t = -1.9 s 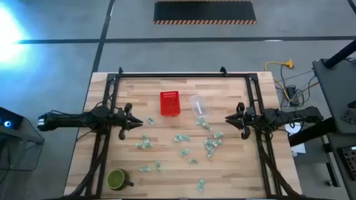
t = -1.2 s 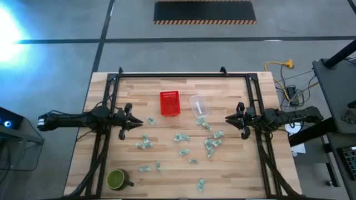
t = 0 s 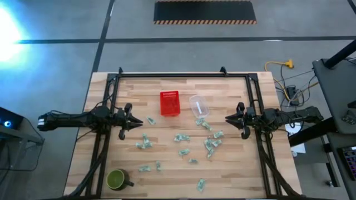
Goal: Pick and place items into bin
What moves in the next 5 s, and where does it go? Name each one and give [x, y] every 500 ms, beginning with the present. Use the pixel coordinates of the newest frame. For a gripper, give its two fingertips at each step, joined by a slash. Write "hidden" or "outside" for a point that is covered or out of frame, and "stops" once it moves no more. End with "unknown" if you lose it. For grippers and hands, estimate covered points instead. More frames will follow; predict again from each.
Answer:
robot's left gripper: [143, 124]/[143, 125] [143, 124]/[143, 125] [143, 124]/[143, 125] [138, 115]/[137, 116] [131, 111]/[130, 112] [146, 115]/[146, 117] [152, 120]/[151, 121] [153, 129]/[153, 131] [152, 140]/[152, 141] [152, 142]/[152, 144] [148, 141]/[149, 144]
robot's right gripper: [225, 120]/[225, 118] [240, 129]/[238, 127] [244, 130]/[242, 128] [238, 130]/[237, 127] [228, 133]/[227, 131] [225, 131]/[224, 128] [224, 131]/[224, 128] [224, 129]/[223, 127] stops

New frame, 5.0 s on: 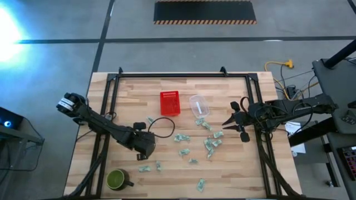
robot's left gripper: [148, 141]/[149, 144] [149, 141]/[149, 147] [149, 141]/[149, 147] [150, 143]/[150, 148] [149, 143]/[149, 146] [152, 145]/[152, 145] [164, 128]/[164, 128] [170, 102]/[170, 102] [172, 100]/[172, 100] stops
robot's right gripper: [223, 128]/[222, 126] [223, 129]/[222, 126] [222, 130]/[222, 127] [222, 130]/[221, 127] [222, 129]/[221, 127] [222, 129]/[221, 127] [222, 129]/[221, 127] [221, 129]/[221, 127] [221, 130]/[221, 127] [221, 130]/[220, 127] [221, 136]/[220, 133]

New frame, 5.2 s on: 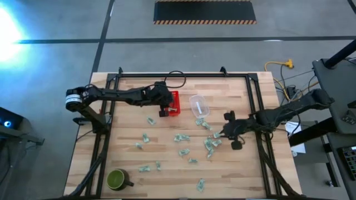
green wrapped candy: [218, 134] [218, 134] [218, 135] [217, 135] [216, 133] [211, 125] [206, 117] [204, 115] [201, 114] stops
robot's left gripper: [171, 97]/[171, 100] [171, 97]/[171, 100] [171, 98]/[172, 100] [171, 98]/[172, 101] [172, 104]/[172, 106] [171, 108]/[171, 112] [169, 120]/[169, 123] [168, 122]/[168, 125] [167, 122]/[167, 126] [149, 120]/[149, 123] [150, 113]/[150, 116]
robot's right gripper: [220, 137]/[219, 134] [219, 136]/[218, 131] [218, 138]/[217, 132] [218, 137]/[218, 134] [218, 134]/[218, 134] [212, 125]/[212, 125] [205, 114]/[205, 114] [200, 107]/[200, 107] [199, 109]/[200, 106] [200, 112]/[200, 108] [204, 131]/[203, 127]

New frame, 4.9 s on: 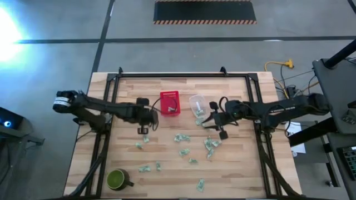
green wrapped candy: hidden [151, 121] [151, 121] [152, 122] [152, 122] [152, 120] [166, 110] hidden hidden hidden hidden
robot's left gripper: [149, 114]/[149, 117] [149, 113]/[149, 116] [150, 117]/[150, 119] [150, 121]/[150, 124] [150, 122]/[150, 122] [149, 120]/[149, 120] [162, 108]/[162, 108] [169, 103]/[169, 103] stops
robot's right gripper: [203, 128]/[202, 124] [206, 138]/[204, 134] [206, 138]/[204, 134] [206, 137]/[204, 135] [206, 137]/[205, 135] [205, 137]/[205, 135] [205, 137]/[205, 135] [206, 137]/[205, 135] [206, 137]/[205, 135] [207, 135]/[206, 133] [215, 141]/[214, 139]

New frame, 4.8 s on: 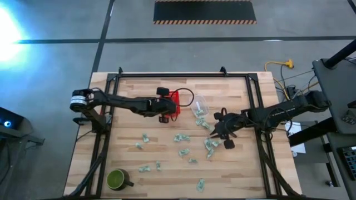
green wrapped candy: [217, 143] [217, 143] [217, 143] [217, 143] [217, 143] [216, 141] [215, 135] [213, 129] [206, 113] [200, 108] [199, 111]
robot's left gripper: [171, 101]/[171, 104] [170, 101]/[171, 105] [170, 104]/[170, 108] [169, 105]/[169, 108] [169, 105]/[169, 108] [169, 105]/[169, 109] [169, 105]/[169, 109] [168, 106]/[169, 109] [168, 106]/[169, 109] [168, 106]/[169, 110] [154, 115]/[154, 118]
robot's right gripper: [211, 138]/[211, 136] [218, 143]/[218, 142] [219, 146]/[219, 145] [216, 148]/[216, 147] [216, 148]/[216, 144] [215, 144]/[215, 140] [215, 144]/[215, 144] [212, 132]/[212, 132] [204, 112]/[204, 112] [199, 108]/[199, 108] [199, 108]/[200, 103]

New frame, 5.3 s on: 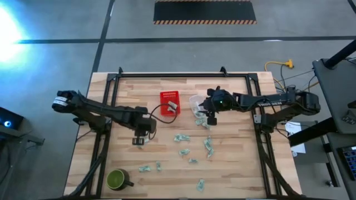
green wrapped candy: [145, 138] [145, 138] hidden hidden hidden hidden hidden hidden [164, 105] hidden hidden
robot's left gripper: [146, 127]/[145, 130] [142, 131]/[141, 134] [143, 132]/[142, 135] [142, 131]/[141, 134] [144, 133]/[143, 136] [145, 133]/[144, 136] [145, 134]/[145, 134] [152, 125]/[152, 125] [163, 99]/[163, 99] [168, 97]/[168, 97] [169, 96]/[170, 98]
robot's right gripper: [198, 111]/[198, 107] [199, 124]/[198, 120] [198, 124]/[198, 121] [199, 127]/[198, 124] stops

